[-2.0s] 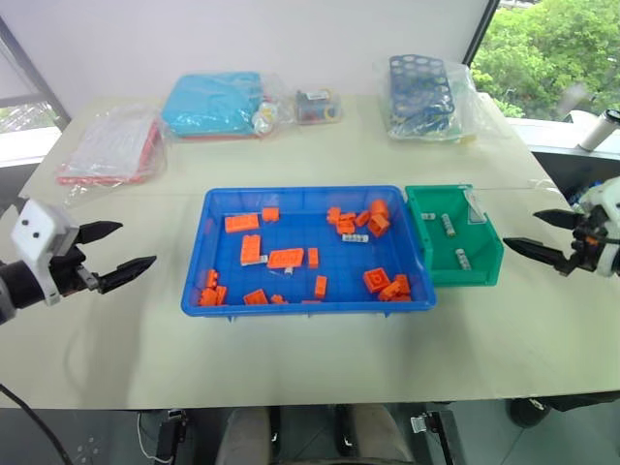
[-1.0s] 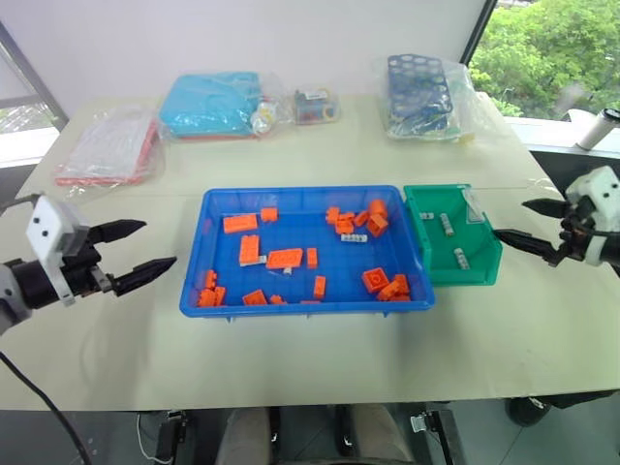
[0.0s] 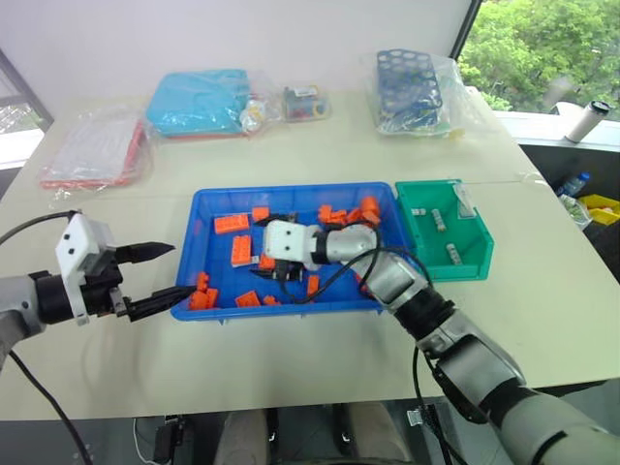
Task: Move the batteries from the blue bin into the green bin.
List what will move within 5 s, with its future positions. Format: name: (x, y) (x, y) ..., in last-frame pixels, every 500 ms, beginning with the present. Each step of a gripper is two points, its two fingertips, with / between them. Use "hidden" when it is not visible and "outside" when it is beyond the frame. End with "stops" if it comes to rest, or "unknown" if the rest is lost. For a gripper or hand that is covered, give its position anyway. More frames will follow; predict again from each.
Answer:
white battery: (246, 261) (242, 261) (242, 261) (242, 260) (241, 258) hidden hidden hidden hidden (235, 249) (235, 249)
long orange brick: (241, 250) (238, 246) (238, 246) (238, 246) (237, 244) (235, 240) (231, 240) (229, 239) (230, 233) (229, 226) (229, 226)
long orange brick: (276, 259) (273, 259) hidden (276, 261) (274, 260) (274, 257) (271, 256) (268, 255) (265, 258) stops
left gripper: (175, 248)/(197, 288) (174, 234)/(199, 273) (178, 234)/(202, 273) (181, 229)/(205, 268) (179, 228)/(203, 266) stops
right gripper: (254, 223)/(249, 270) (241, 226)/(235, 264) (240, 231)/(237, 260) (237, 239)/(236, 260) (237, 240)/(236, 257) (236, 233)/(239, 250) (232, 231)/(238, 255) (230, 225)/(238, 257) (234, 227)/(237, 254) (233, 230)/(236, 256) (228, 241)/(228, 270)

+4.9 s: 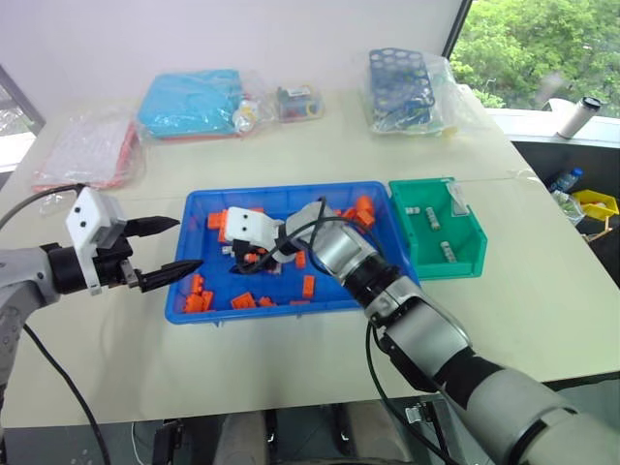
white battery: (235, 249) (235, 249) (234, 250) (293, 217) (403, 230) (448, 255) (447, 257) hidden hidden hidden (450, 259)
white battery: (277, 264) (277, 264) (305, 277) (322, 284) (325, 285) (325, 285) (326, 285) (326, 285) (325, 285) (328, 255) (425, 225)
long orange brick: (229, 226) (229, 227) (229, 229) (234, 228) (236, 228) (235, 228) (238, 227) stops
long orange brick: (262, 259) (264, 261) hidden (317, 223) stops
small orange brick: (300, 258) (300, 258) hidden (327, 260) stops
small orange brick: (308, 287) (308, 287) (315, 291) (325, 294) (329, 294) (328, 294) (330, 294) (330, 294) (329, 294) (325, 296) (322, 296)
green plastic bin: (438, 229) (438, 229) (438, 229) (443, 231) (449, 230) (451, 230) (452, 233) stops
left gripper: (180, 222)/(203, 262) (182, 229)/(206, 266) (183, 225)/(208, 264) (197, 226)/(219, 266) (220, 226)/(238, 267) (227, 225)/(244, 265) (233, 229)/(249, 272) (230, 232)/(247, 276) (231, 229)/(247, 274) (233, 226)/(249, 271) (241, 216)/(256, 260)
right gripper: (229, 241)/(229, 271) (227, 240)/(226, 264) (225, 246)/(227, 258) (288, 215)/(288, 223) (414, 210)/(398, 224) (456, 183)/(430, 210) (375, 194)/(374, 235) (315, 242)/(343, 280) (305, 266)/(334, 291) (318, 251)/(328, 263) (419, 222)/(420, 232)

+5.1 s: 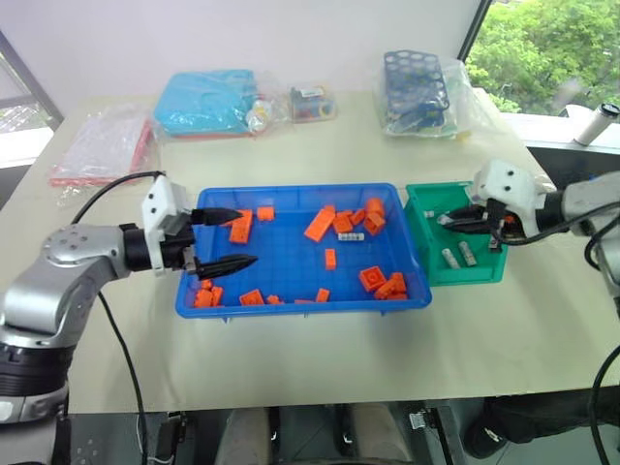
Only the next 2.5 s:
white battery: (449, 219) (445, 232) hidden hidden (453, 233) (449, 235)
white battery: (351, 236) (349, 237) (353, 237) (353, 239) (428, 187) (445, 258)
left gripper: (243, 214)/(258, 258) (249, 216)/(263, 260) (247, 224)/(263, 268) (242, 218)/(259, 263) (238, 218)/(255, 261) (225, 201)/(242, 241)
right gripper: (443, 216)/(443, 227) (422, 155)/(407, 188) (356, 222)/(347, 250) (349, 232)/(342, 252) (425, 182)/(419, 193) (482, 174)/(449, 202)

